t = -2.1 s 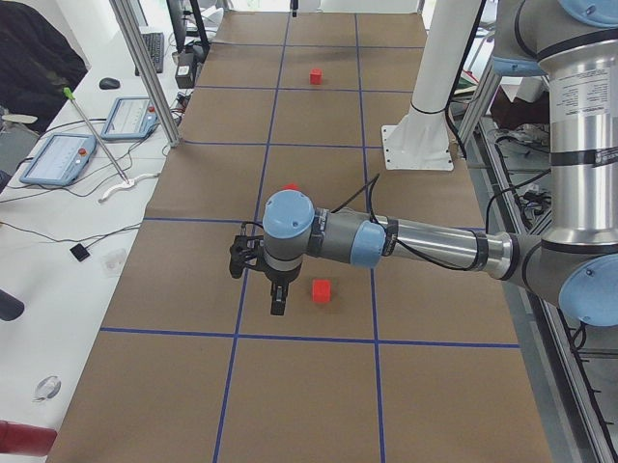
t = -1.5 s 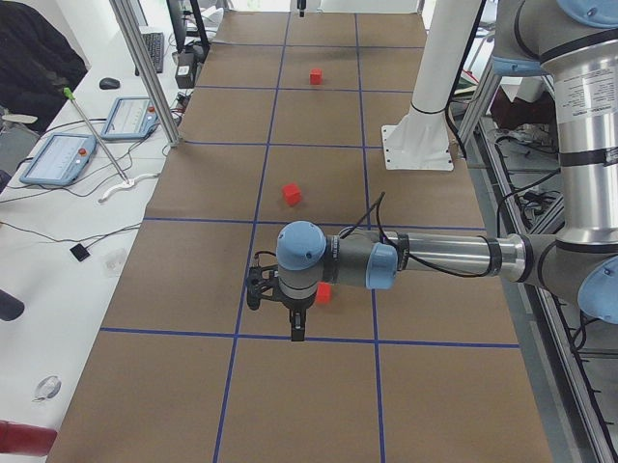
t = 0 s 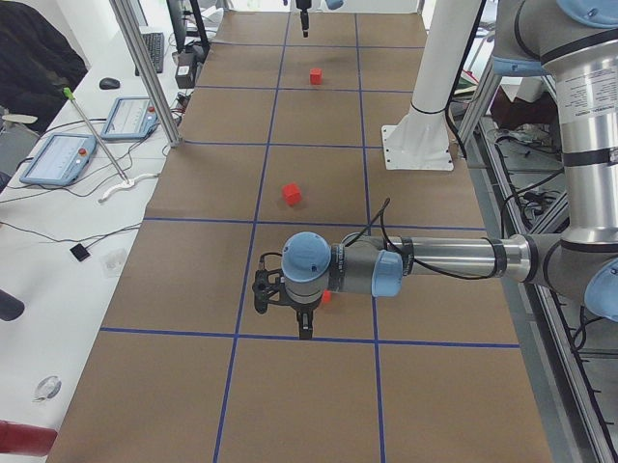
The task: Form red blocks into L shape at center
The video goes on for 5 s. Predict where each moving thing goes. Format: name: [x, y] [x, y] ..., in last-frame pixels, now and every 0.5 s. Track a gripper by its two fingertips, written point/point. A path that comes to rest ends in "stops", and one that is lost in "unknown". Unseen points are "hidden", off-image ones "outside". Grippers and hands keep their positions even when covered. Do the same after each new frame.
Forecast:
red cube block: [316, 76] [316, 76] [316, 76] [316, 76] [314, 83] [312, 92] [309, 107] [306, 124] [304, 137] [305, 139] [306, 142]
robot's left gripper: [304, 329]/[303, 294] [304, 330]/[303, 294] [303, 329]/[303, 294] [302, 327]/[301, 292] [302, 326]/[301, 291] [302, 318]/[302, 283] [302, 313]/[302, 277] [302, 312]/[302, 276] stops
robot's right gripper: [309, 46]/[308, 39] [314, 66]/[315, 59] [315, 74]/[317, 66] [316, 79]/[318, 70] [317, 81]/[318, 75] [314, 90]/[315, 86] [311, 119]/[312, 113] [302, 135]/[304, 128] [306, 141]/[307, 133] stops

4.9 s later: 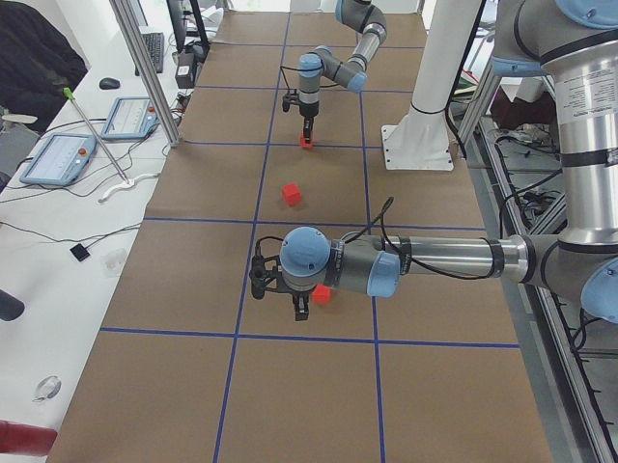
robot's left gripper: [299, 309]/[298, 274] [299, 309]/[298, 274] [296, 288]/[292, 256] [293, 238]/[286, 212] [304, 210]/[295, 189] [308, 203]/[298, 184] [306, 195]/[297, 177] [303, 196]/[294, 179] [300, 199]/[291, 182] [297, 203]/[289, 187] [296, 206]/[289, 191]
robot's right gripper: [308, 144]/[309, 137] [308, 147]/[310, 136] [308, 142]/[309, 129] [302, 112]/[304, 103] [297, 97]/[301, 88] stops

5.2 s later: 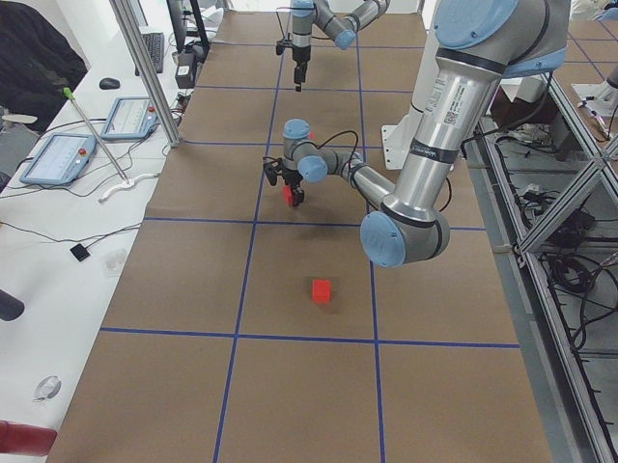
red cube block: [292, 194] [284, 176] [276, 158] [272, 143] [279, 137] [283, 137] [287, 138] [290, 139] stops
robot's left gripper: [296, 206]/[289, 192] [292, 198]/[287, 188] [279, 167]/[277, 158] [272, 151]/[273, 142] [282, 145]/[283, 137] [288, 145]/[289, 137] [290, 146]/[291, 138] [292, 147]/[293, 139] stops

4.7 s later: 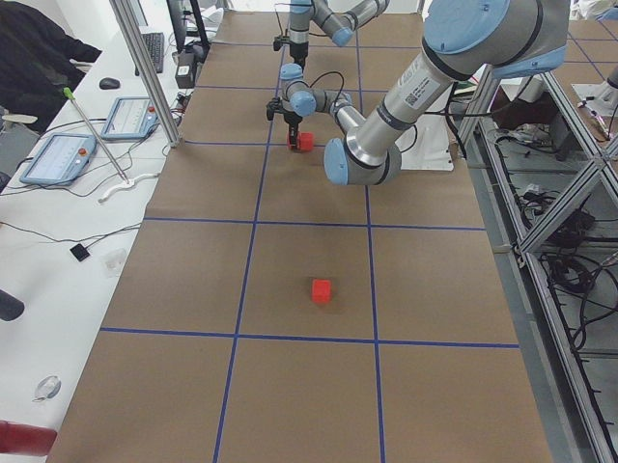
robot's left gripper: [294, 149]/[296, 141] [295, 149]/[296, 141] [295, 149]/[296, 141] [295, 149]/[296, 141] [295, 149]/[296, 141] [295, 149]/[296, 141] [295, 148]/[297, 135] [296, 140]/[298, 125] [306, 168]/[308, 151] [306, 226]/[312, 206] [304, 290]/[311, 265]

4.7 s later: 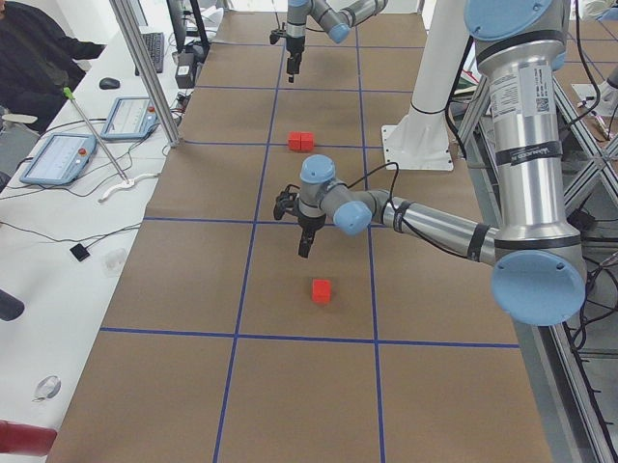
red cube block: [322, 291] [322, 291] [322, 291] [322, 291] [322, 291] [322, 291] [322, 289] [322, 287] [316, 266] [307, 231] [302, 197]
robot's left gripper: [304, 254]/[312, 231] [304, 297]/[311, 271] [305, 304]/[308, 277] [305, 301]/[308, 275] [312, 304]/[315, 278] [315, 307]/[317, 285] [316, 306]/[319, 285] [319, 302]/[321, 286] [317, 277]/[316, 263] [309, 239]/[301, 227] [311, 200]/[299, 193]

